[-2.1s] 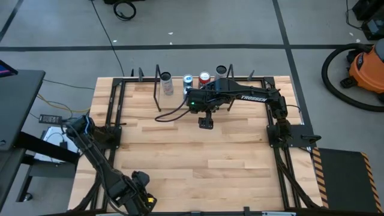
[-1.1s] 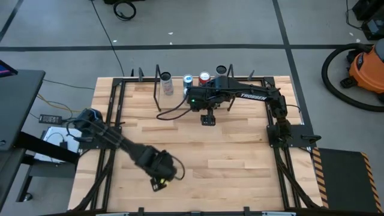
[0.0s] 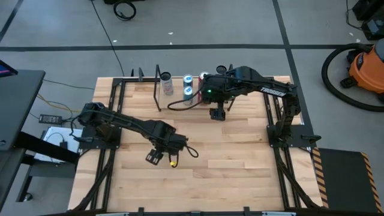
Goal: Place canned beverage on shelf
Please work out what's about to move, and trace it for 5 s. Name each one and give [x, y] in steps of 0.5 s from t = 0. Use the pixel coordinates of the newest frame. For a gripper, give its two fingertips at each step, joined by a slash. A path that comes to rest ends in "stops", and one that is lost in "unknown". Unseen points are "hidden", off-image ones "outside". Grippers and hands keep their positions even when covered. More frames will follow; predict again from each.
robot's left gripper: [165, 144]/[160, 155] [168, 138]/[161, 147] [166, 125]/[159, 134] [171, 113]/[164, 121] [169, 96]/[162, 104] [171, 92]/[164, 100] [170, 89]/[164, 97] [171, 89]/[165, 97] [173, 90]/[167, 98] [173, 89]/[166, 99] [175, 83]/[168, 93]

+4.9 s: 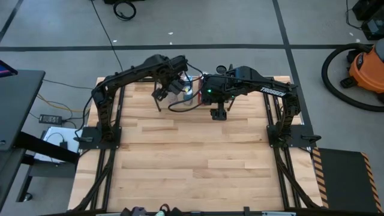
robot's left gripper: [174, 85]/[167, 95] [174, 77]/[169, 88] [169, 70]/[169, 84] [166, 72]/[169, 85] [162, 70]/[165, 83] [161, 70]/[165, 83] [152, 70]/[156, 83] [138, 92]/[141, 104] [137, 96]/[141, 107] stops
robot's right gripper: [211, 112]/[211, 94] [210, 111]/[211, 94] [201, 99]/[202, 82] [193, 87]/[196, 71] [184, 88]/[186, 72] [175, 90]/[177, 74] [174, 92]/[177, 77] [172, 92]/[175, 77] [172, 94]/[174, 79] stops

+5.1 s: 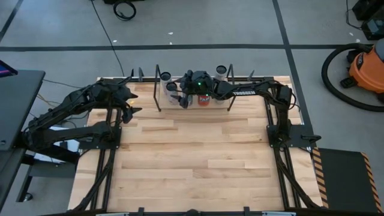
robot's right gripper: [171, 95]/[175, 81] [171, 93]/[175, 82] [170, 91]/[174, 82] [170, 92]/[174, 84] [170, 94]/[174, 86] [170, 94]/[174, 86] [170, 94]/[174, 85] [171, 93]/[176, 82] [172, 107]/[174, 97] [172, 99]/[172, 98] [170, 99]/[170, 99]

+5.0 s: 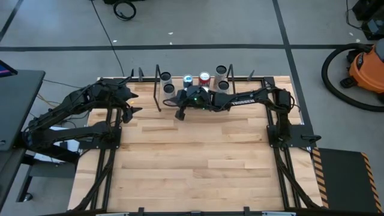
robot's left gripper: [139, 96]/[143, 108] [139, 96]/[143, 108] [139, 96]/[143, 108] [139, 96]/[143, 108] [138, 97]/[142, 109] [133, 95]/[137, 107] [132, 95]/[136, 106] [141, 97]/[146, 108] [144, 100]/[149, 110] [147, 104]/[151, 114] [148, 104]/[152, 115]
robot's right gripper: [170, 99]/[170, 99] [173, 95]/[173, 95] [171, 93]/[171, 93] [166, 95]/[166, 95] [178, 87]/[178, 87] [187, 82]/[187, 82] [208, 85]/[208, 85] [223, 101]/[223, 101] [226, 112]/[226, 112] [227, 116]/[227, 116] [228, 118]/[228, 118]

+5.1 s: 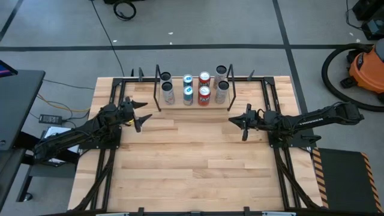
robot's left gripper: [148, 104]/[152, 115] [148, 105]/[152, 115] [148, 104]/[152, 114] [148, 103]/[152, 113] [148, 103]/[152, 113] [148, 103]/[152, 113] [150, 108]/[153, 119] [153, 120]/[153, 132] [149, 117]/[148, 130] stops
robot's right gripper: [228, 119]/[228, 119] [229, 121]/[229, 121] [229, 121]/[229, 121] [229, 121]/[229, 121] [229, 123]/[229, 122] [229, 122]/[229, 122] [233, 116]/[234, 115] [239, 112]/[239, 111] [244, 109]/[244, 108] [249, 106]/[249, 106] [249, 106]/[249, 106]

